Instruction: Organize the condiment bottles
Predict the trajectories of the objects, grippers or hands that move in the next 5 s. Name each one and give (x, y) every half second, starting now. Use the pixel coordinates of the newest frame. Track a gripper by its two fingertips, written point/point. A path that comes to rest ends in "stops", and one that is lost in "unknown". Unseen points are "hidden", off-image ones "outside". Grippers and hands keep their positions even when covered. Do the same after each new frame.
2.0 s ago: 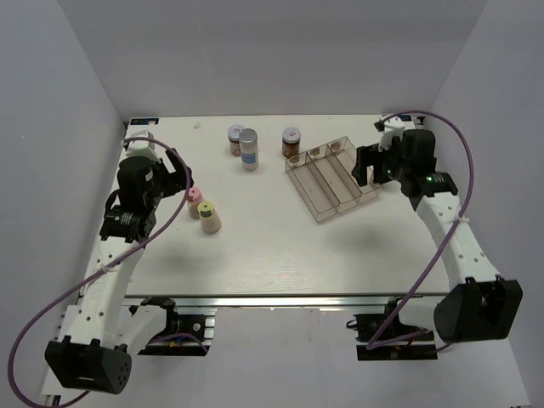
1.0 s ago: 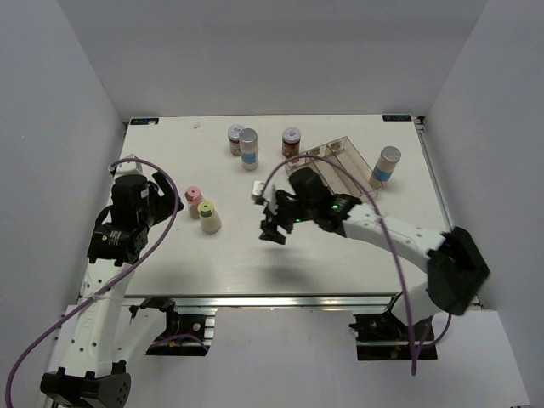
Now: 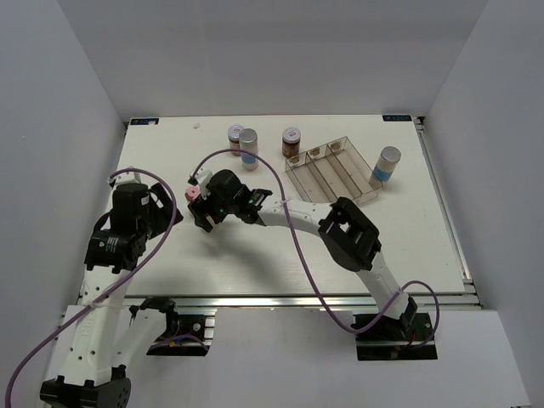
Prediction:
yellow-capped bottle: (209, 218) (219, 223) (277, 177) (332, 146) (345, 143) (345, 148) (345, 150) (345, 150) (345, 150) (345, 150) hidden
pink-capped bottle: (196, 202) (196, 202) (196, 202) (196, 202) (196, 202) (196, 202) (196, 202) (198, 201) (230, 185) (319, 151) (350, 156)
robot's left gripper: (152, 223)/(176, 210) (155, 221)/(179, 210) (166, 214)/(190, 206) (171, 209)/(195, 202) (169, 208)/(195, 200) (170, 207)/(196, 200) (173, 206)/(198, 201) (184, 195)/(197, 193) (225, 175)/(240, 175) (315, 141)/(328, 144) (354, 148)/(366, 151)
robot's right gripper: (196, 223)/(210, 206) (202, 218)/(212, 206) (270, 165)/(281, 155) (338, 143)/(352, 138) (338, 136)/(352, 131) (338, 139)/(352, 135) (336, 150)/(357, 143) (337, 141)/(358, 133) (350, 144)/(350, 144) (369, 156)/(369, 156) (383, 164)/(383, 164)

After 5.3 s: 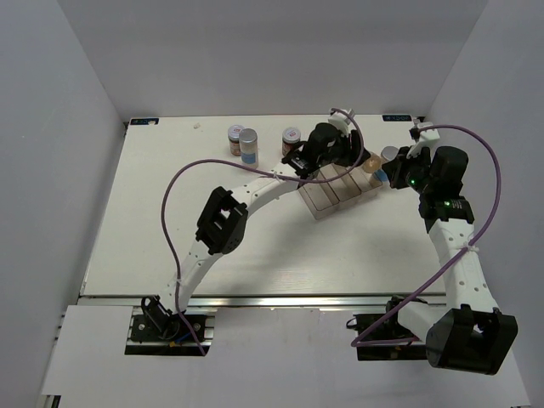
pink-capped bottle: (365, 159) (355, 162) (358, 164) stops
robot's left gripper: (356, 151)/(368, 154) (347, 157)/(359, 160) (344, 159)/(364, 163) (343, 157)/(363, 161) (344, 128)/(365, 131) (265, 138)/(279, 136) (233, 173)/(251, 169) (230, 178)/(249, 173) (227, 181)/(246, 176) stops
robot's right gripper: (384, 165)/(384, 165) (384, 166)/(384, 166) (384, 166)/(384, 166) (383, 170)/(383, 170) (362, 184)/(376, 171) (356, 201)/(366, 178) (354, 184)/(364, 160) (350, 175)/(357, 150) (348, 173)/(352, 153) (342, 174)/(345, 159) (341, 171)/(346, 157)

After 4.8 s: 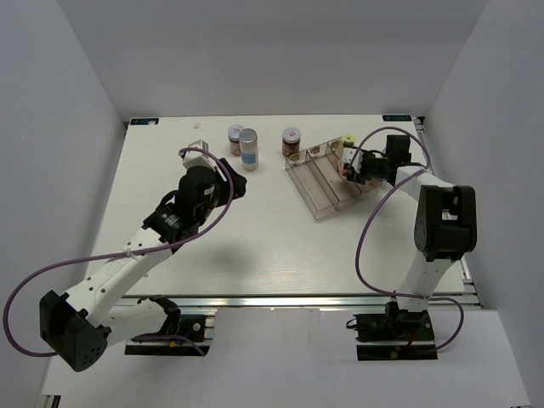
robot's left gripper: (226, 185)/(244, 178) (226, 185)/(244, 178) (228, 186)/(246, 180) (230, 188)/(248, 182) (238, 188)/(256, 181) (245, 188)/(263, 182) (245, 188)/(263, 182) (245, 189)/(263, 183) (246, 186)/(265, 180) (248, 179)/(251, 178) (236, 184)/(253, 181)
robot's right gripper: (342, 174)/(345, 159) (347, 165)/(355, 153) (349, 154)/(360, 145) (348, 154)/(358, 147) (352, 155)/(363, 149) (351, 156)/(363, 151) (349, 153)/(362, 146) (347, 158)/(362, 150) (347, 152)/(367, 138) (379, 130)/(380, 129) (388, 158)/(414, 157)

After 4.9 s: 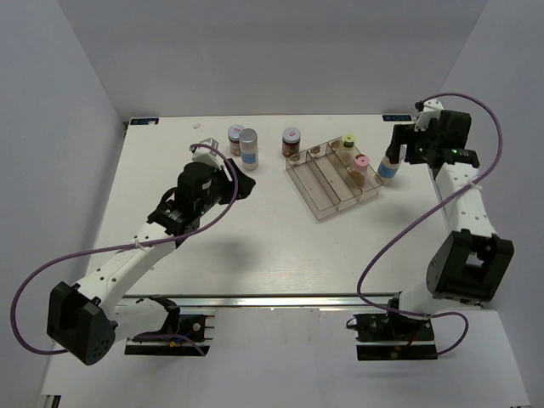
tall blue-label shaker: (390, 165) (390, 164) (389, 154) (390, 124) (360, 117) (328, 127) (326, 143) (329, 152) stops
robot's left gripper: (237, 184)/(253, 181) (236, 189)/(254, 186) (237, 192)/(254, 188) (238, 192)/(255, 189) (238, 193)/(256, 189) (238, 193)/(256, 189) (238, 193)/(256, 189) (235, 188)/(257, 184) (236, 159)/(260, 155) (240, 155)/(264, 152) (233, 141)/(255, 139)
robot's right gripper: (387, 153)/(414, 151) (386, 160)/(410, 160) (385, 152)/(402, 150) (385, 119)/(404, 113) (359, 115)/(374, 106) (323, 119)/(333, 108) (326, 140)/(337, 131) (324, 150)/(335, 140) (335, 129)/(345, 121) (349, 134)/(349, 134) (349, 136)/(349, 136)

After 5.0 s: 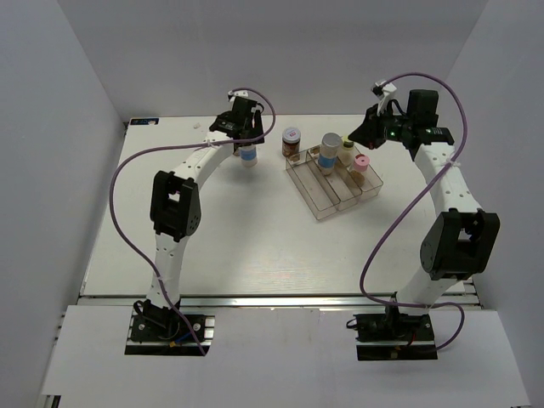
tall blue-label shaker: (247, 146) (249, 145) (254, 166) (290, 180) (326, 175) (331, 170) (334, 172) (340, 176) stops
robot's left gripper: (233, 141)/(255, 139) (241, 140)/(257, 140) (244, 157)/(260, 159) (278, 166)/(291, 172) (320, 160)/(332, 167) (325, 156)/(338, 162) (325, 158)/(339, 164) (327, 163)/(345, 171) (323, 148)/(342, 156) (235, 154)/(246, 152) (214, 186)/(228, 182)
robot's right gripper: (349, 136)/(349, 136) (347, 141)/(347, 141) (347, 146)/(347, 146) (348, 144)/(348, 144) (371, 139)/(371, 139) (376, 142)/(376, 142) (373, 146)/(377, 145) (369, 147)/(380, 144) (366, 144)/(368, 143) (279, 112)/(295, 97) (277, 138)/(298, 127)

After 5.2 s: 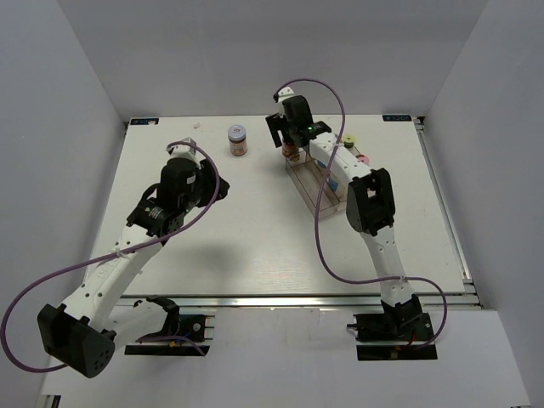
dark brown sauce jar: (291, 143) (291, 143) (289, 143) (285, 148) (284, 142) (298, 150) (302, 154) (303, 163) stops
robot's left gripper: (214, 188)/(228, 184) (214, 192)/(227, 188) (215, 192)/(228, 188) (219, 192)/(232, 188) (219, 191)/(233, 187) (220, 193)/(233, 189) (221, 192)/(236, 188) (220, 193)/(240, 188) (225, 189)/(245, 184) (231, 180)/(249, 176) (222, 154)/(245, 147)
robot's right gripper: (278, 138)/(299, 129) (280, 139)/(300, 131) (282, 137)/(298, 131) (279, 139)/(294, 133) (275, 130)/(289, 124) (291, 139)/(305, 131) (296, 145)/(310, 136) (295, 159)/(308, 150) (293, 159)/(309, 147) (291, 141)/(295, 137) (305, 117)/(325, 107)

